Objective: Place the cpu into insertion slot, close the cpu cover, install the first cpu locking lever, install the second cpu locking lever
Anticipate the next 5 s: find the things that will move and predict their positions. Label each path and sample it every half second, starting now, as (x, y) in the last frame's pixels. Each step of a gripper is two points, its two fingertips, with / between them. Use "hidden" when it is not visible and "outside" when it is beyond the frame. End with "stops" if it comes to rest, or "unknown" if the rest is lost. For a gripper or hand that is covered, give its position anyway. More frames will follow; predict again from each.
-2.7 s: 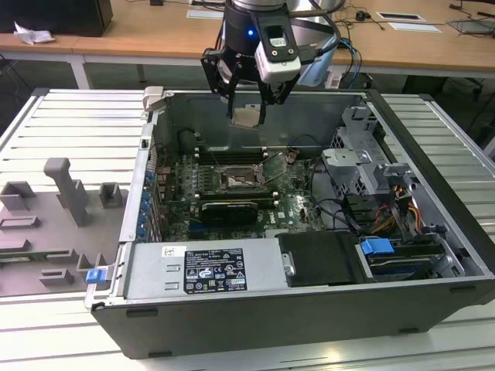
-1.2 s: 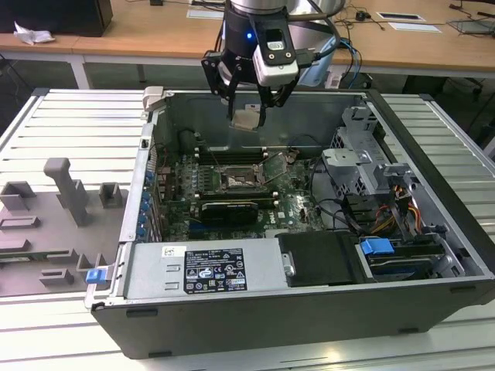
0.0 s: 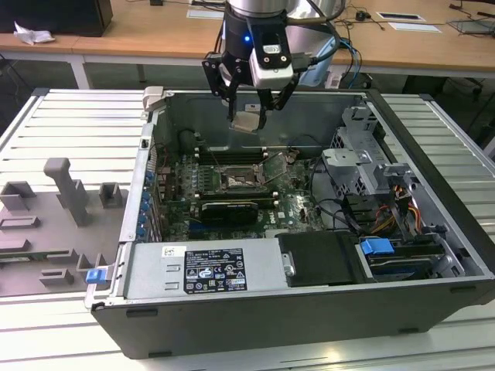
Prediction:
square silver cpu: (245, 122) (245, 123) (246, 124) (246, 125) (246, 126) (247, 127) (247, 129) stops
gripper: (260, 130)/(234, 124) (260, 130)/(235, 124) (260, 131)/(235, 125) (260, 133)/(236, 126) (260, 135)/(237, 127) (260, 136)/(237, 128) (260, 138)/(238, 128) (260, 139)/(238, 129) stops

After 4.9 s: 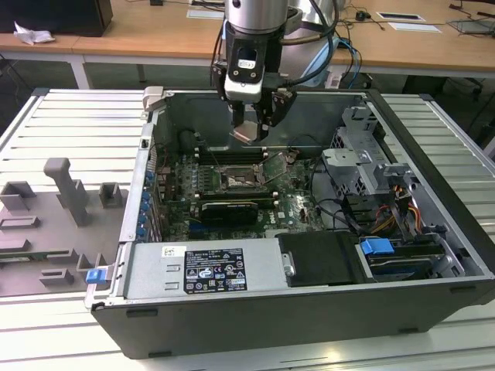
square silver cpu: (247, 132) (247, 133) (248, 134) (248, 135) (248, 137) (248, 139) (248, 141) stops
gripper: (260, 142)/(240, 131) (260, 144)/(241, 132) (260, 145)/(242, 132) (260, 146)/(243, 133) (259, 148)/(242, 135) (259, 150)/(242, 137) (259, 152)/(242, 139) stops

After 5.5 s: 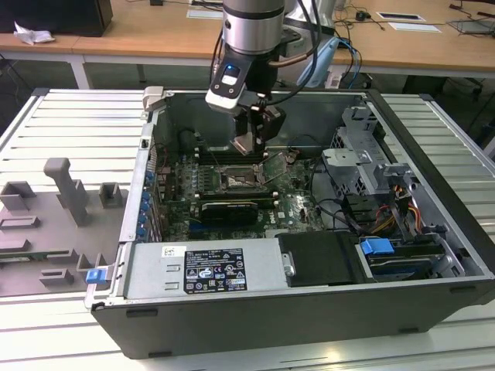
gripper: (257, 154)/(243, 140) (257, 154)/(243, 140) (256, 155)/(243, 141) (256, 156)/(244, 142) (255, 157)/(244, 143) (255, 158)/(244, 143) (254, 160)/(245, 145) (254, 161)/(245, 145) stops

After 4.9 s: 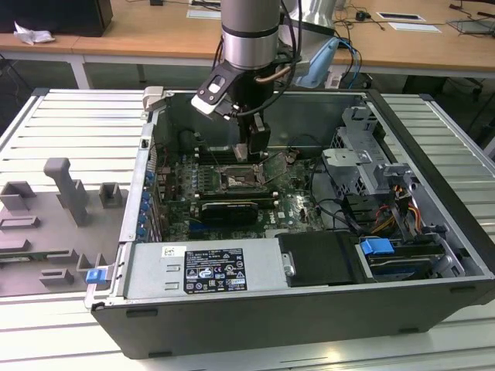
square silver cpu: (245, 152) (245, 153) (245, 154) (245, 155) (245, 156) (244, 160) (243, 165) (242, 170) (241, 175) stops
gripper: (253, 164)/(247, 148) (252, 165)/(247, 149) (251, 167)/(248, 151) (251, 168)/(249, 152) (250, 169)/(249, 153) (249, 171)/(249, 155) (249, 177)/(246, 161) (245, 182)/(242, 166) (243, 186)/(241, 170) stops

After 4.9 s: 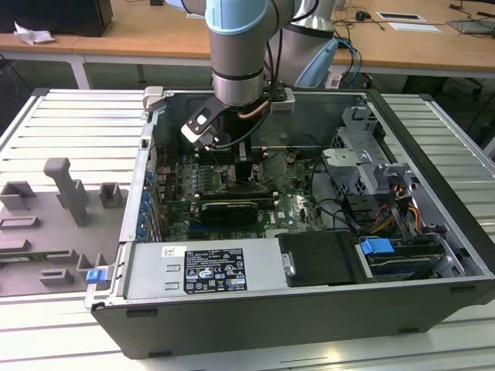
gripper: (243, 186)/(241, 170) (243, 186)/(241, 170) (242, 186)/(241, 171) (242, 187)/(241, 172) (242, 188)/(241, 172) (242, 189)/(240, 173) (242, 189)/(240, 173) (243, 189)/(240, 170) (243, 183)/(241, 169) (242, 175)/(242, 175) (242, 174)/(242, 174)

